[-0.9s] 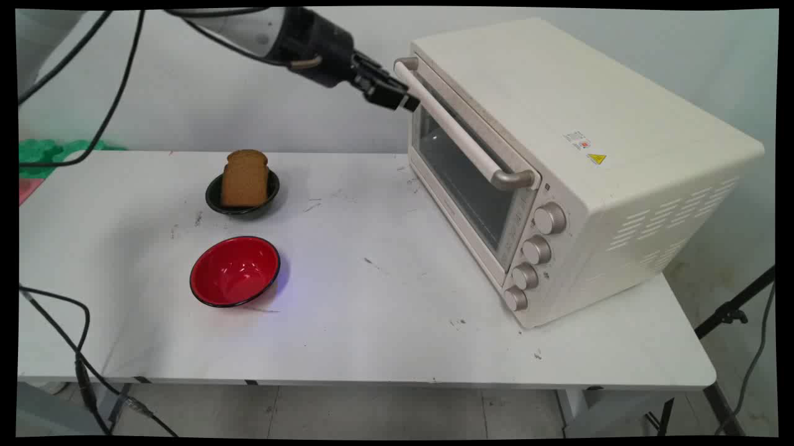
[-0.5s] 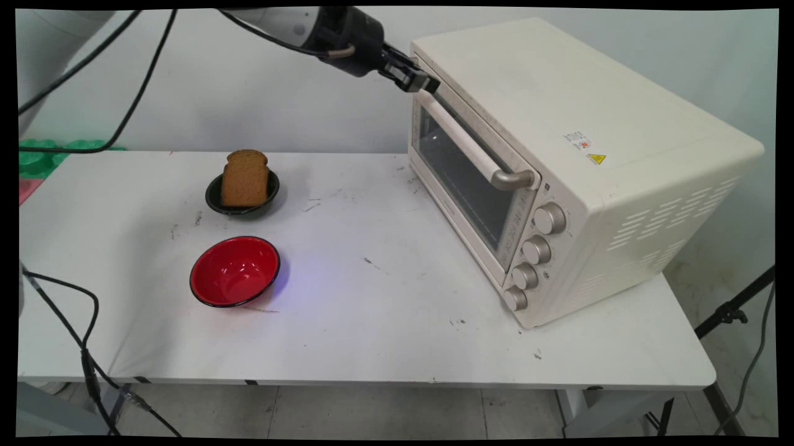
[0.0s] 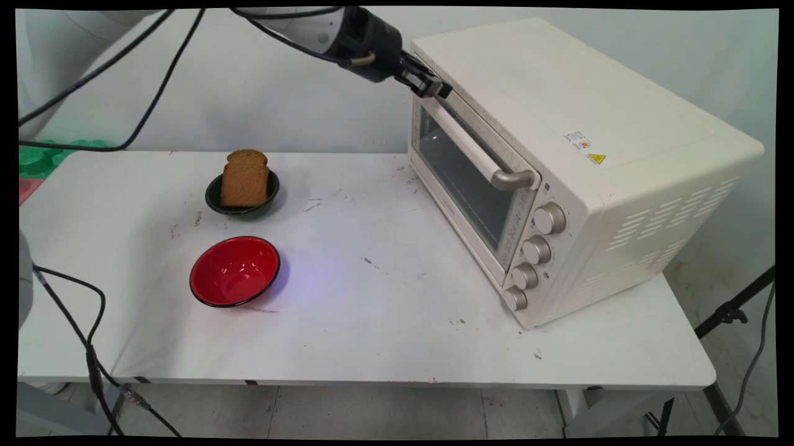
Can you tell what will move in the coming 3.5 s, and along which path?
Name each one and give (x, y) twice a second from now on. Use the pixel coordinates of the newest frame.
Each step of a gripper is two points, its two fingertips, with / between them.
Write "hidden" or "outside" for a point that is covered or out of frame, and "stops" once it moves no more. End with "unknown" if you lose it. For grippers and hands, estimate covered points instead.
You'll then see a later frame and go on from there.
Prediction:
toaster oven glass door: (465, 166) (465, 166) (459, 167) (449, 171) (437, 176) (422, 185) (412, 196) (403, 207)
black robot gripper: (450, 88)/(444, 98) (455, 98)/(449, 107) (446, 107)/(440, 117) (430, 120)/(424, 130) (407, 137)/(401, 146) (380, 157)/(374, 166) (363, 177)/(358, 187) (347, 196)/(342, 206)

